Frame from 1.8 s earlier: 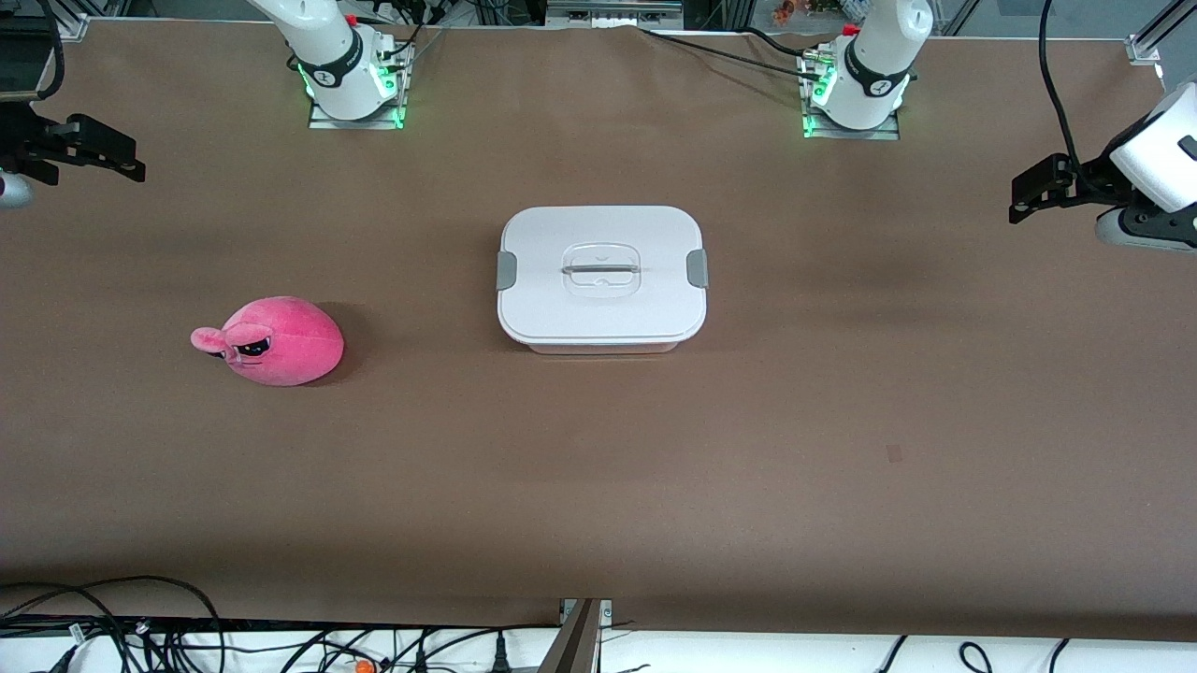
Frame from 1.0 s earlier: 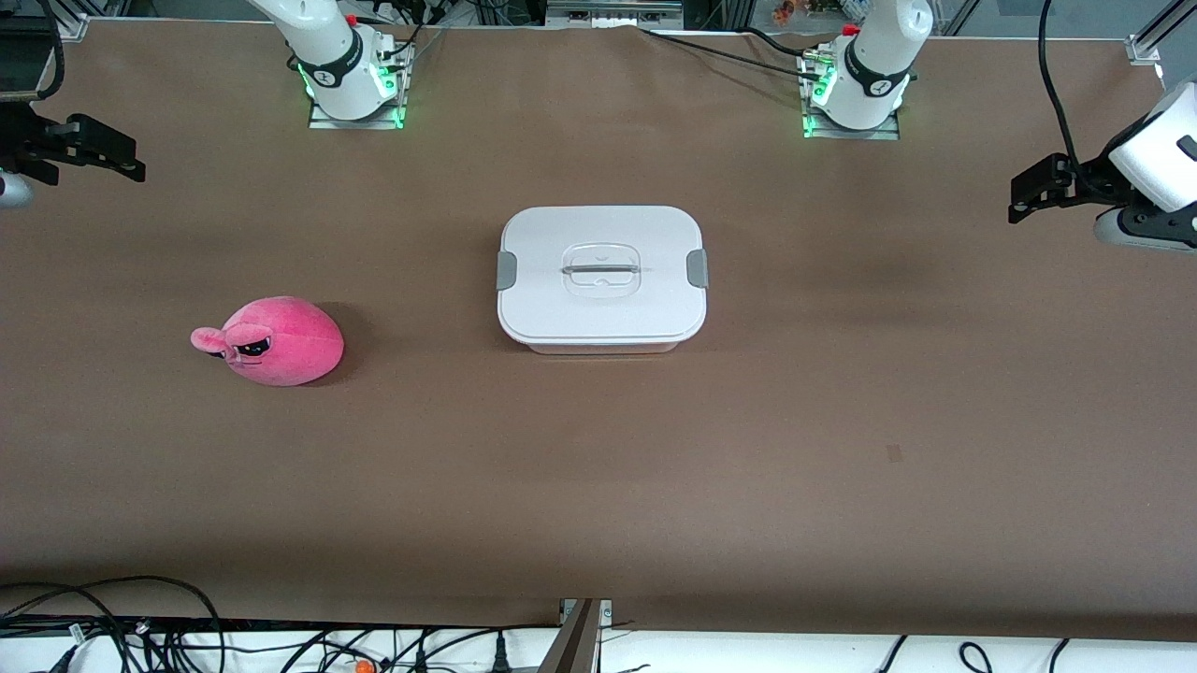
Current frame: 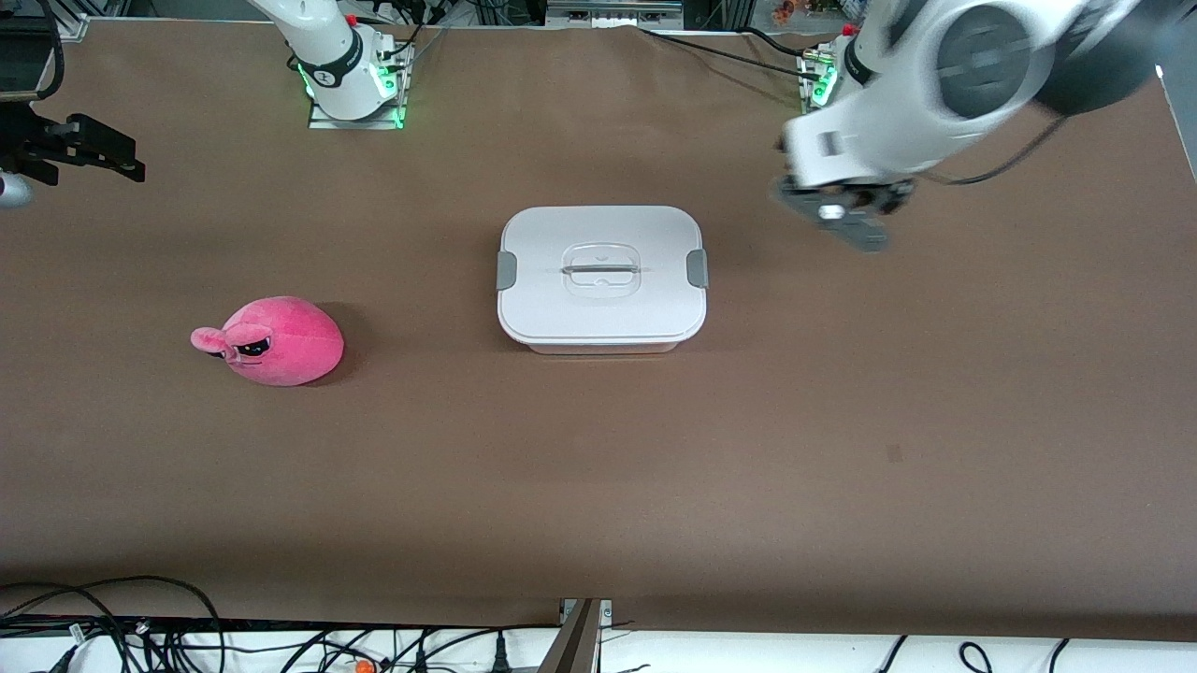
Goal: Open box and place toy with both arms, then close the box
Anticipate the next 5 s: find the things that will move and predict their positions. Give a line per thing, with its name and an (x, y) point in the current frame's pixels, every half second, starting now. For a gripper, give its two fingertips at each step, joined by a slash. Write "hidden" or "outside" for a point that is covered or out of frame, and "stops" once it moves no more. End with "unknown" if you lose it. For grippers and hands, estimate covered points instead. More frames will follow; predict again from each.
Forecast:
white box lid with grey clips: (600, 275) (600, 275) (600, 275) (600, 275) (600, 276) (665, 260) (752, 237) (848, 253) (946, 280) (964, 286) (963, 286)
pink plush toy: (275, 340) (275, 340) (275, 340) (275, 340) (275, 340) (275, 340) (275, 340) (275, 342) (275, 344) (276, 345) (304, 332)
robot's left gripper: (798, 163)/(857, 199) (629, 182)/(665, 230) (602, 227)/(623, 279) (595, 247)/(603, 274) (600, 263)/(601, 267) (587, 245)/(587, 249) (718, 210)/(719, 214) (939, 265)/(939, 271) (979, 276)/(979, 281) stops
robot's right gripper: (58, 177)/(139, 174) (58, 177)/(139, 174) (58, 177)/(138, 174) (61, 180)/(141, 177) (90, 233)/(164, 232) (146, 310)/(210, 310) (184, 309)/(242, 308) (203, 312)/(258, 311) (218, 329)/(254, 328) (243, 333)/(244, 333) (261, 326)/(263, 326)

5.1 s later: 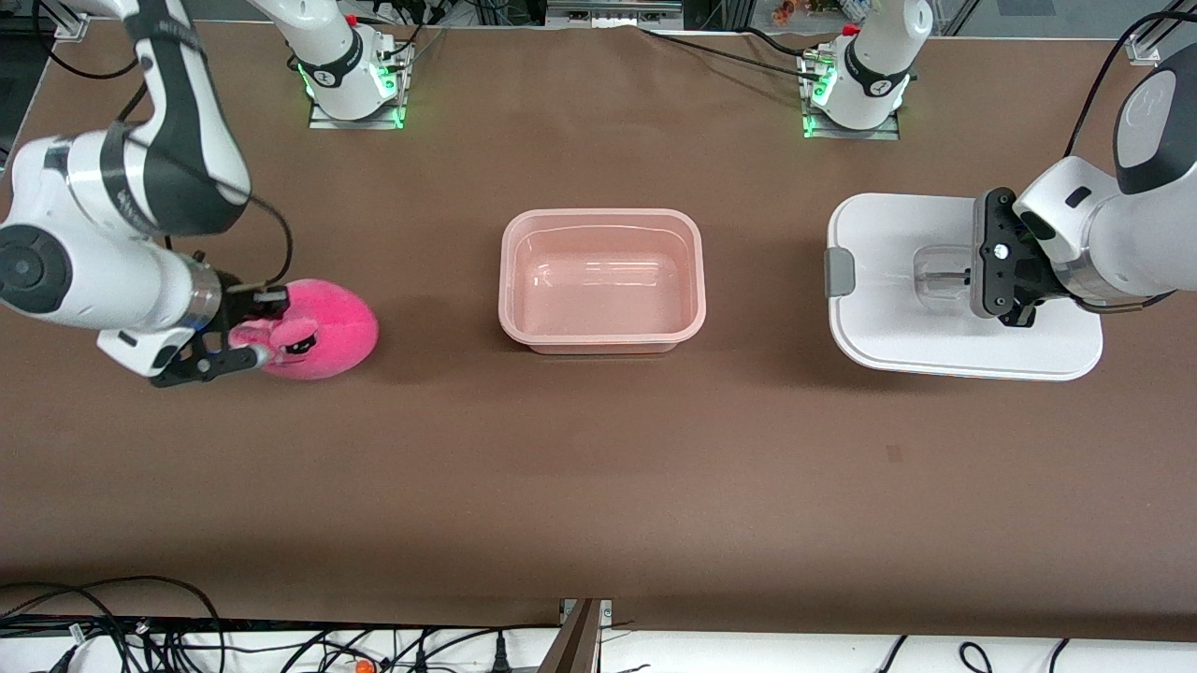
white box lid with grey clips: (963, 286) (963, 286) (962, 286) (961, 286) (959, 285) (957, 284) (888, 276) (742, 266) (619, 265) (603, 272) (601, 275)
pink plush toy: (311, 329) (414, 286) (484, 269) (510, 274) (562, 286) (599, 291) (612, 290) (612, 290) hidden hidden hidden
robot's left gripper: (973, 276)/(973, 281) (973, 276)/(973, 281) (971, 275)/(971, 281) (971, 275)/(971, 280) (970, 275)/(970, 280) (967, 275)/(967, 280) (927, 272)/(926, 277) (740, 259)/(739, 264) (618, 256)/(617, 260) (604, 263)/(604, 267) (602, 264)/(602, 268)
robot's right gripper: (273, 314)/(275, 314) (381, 261)/(383, 260) (470, 231)/(472, 230) (505, 247)/(506, 246) (548, 247)/(565, 234) (573, 189)/(626, 164) (433, 258)/(504, 245) (254, 314)/(329, 314) (172, 316)/(248, 319) (153, 304)/(229, 307) (50, 269)/(132, 267)

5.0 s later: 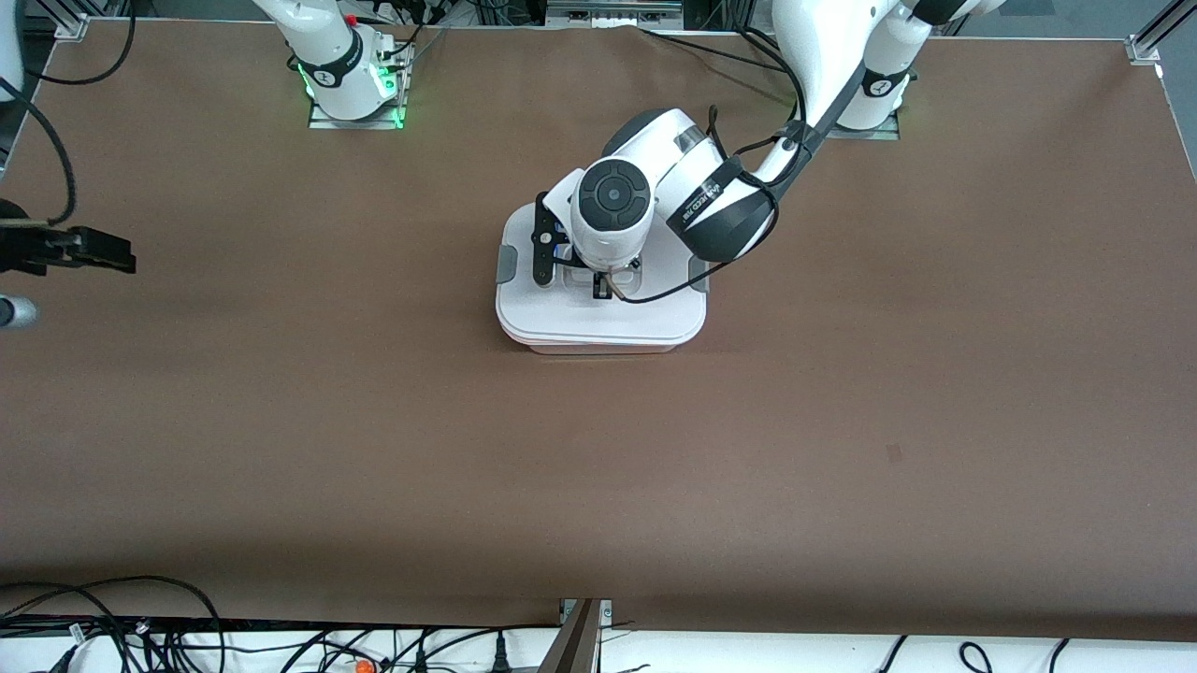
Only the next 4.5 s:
robot's left gripper: (602, 264)/(602, 268) (601, 265)/(602, 269) (601, 265)/(601, 269) (601, 264)/(601, 269) (601, 264)/(601, 269) (601, 266)/(601, 270) (596, 252)/(601, 286) (658, 210)/(688, 267) (800, 232)/(858, 277) (991, 267)/(1065, 299)
robot's right gripper: (48, 266)/(130, 264) (69, 206)/(149, 204) (37, 181)/(119, 183) (51, 191)/(131, 192) stops

